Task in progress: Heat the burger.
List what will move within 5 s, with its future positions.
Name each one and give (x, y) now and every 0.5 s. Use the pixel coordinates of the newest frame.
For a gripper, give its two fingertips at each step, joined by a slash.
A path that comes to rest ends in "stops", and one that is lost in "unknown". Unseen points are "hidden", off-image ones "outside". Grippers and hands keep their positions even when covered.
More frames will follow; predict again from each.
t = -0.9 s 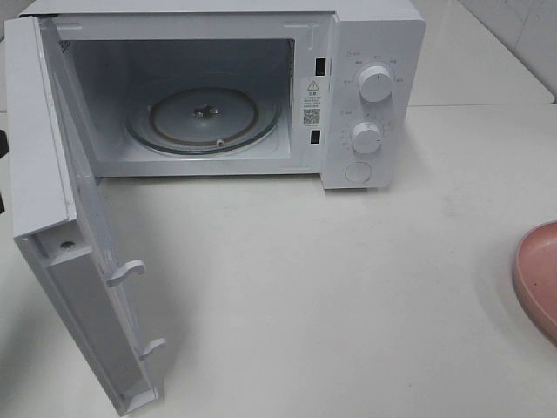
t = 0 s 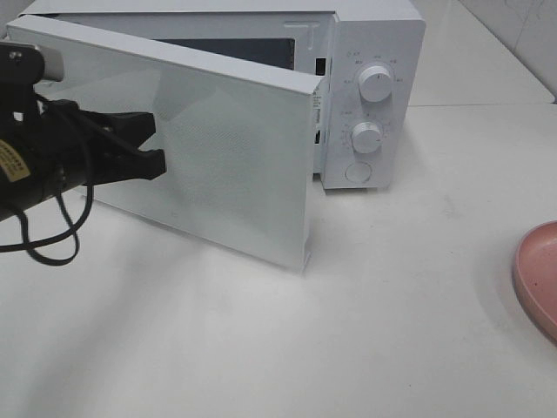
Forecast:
white microwave door: (174, 144) (182, 117) (181, 110) stops
black robot gripper: (164, 162)/(153, 125) (243, 131)/(220, 102) (294, 117)/(265, 90) (313, 115)/(284, 88) (319, 144)/(300, 115) (322, 214)/(329, 180) (249, 274)/(255, 233) (95, 225)/(99, 211) outside outside outside

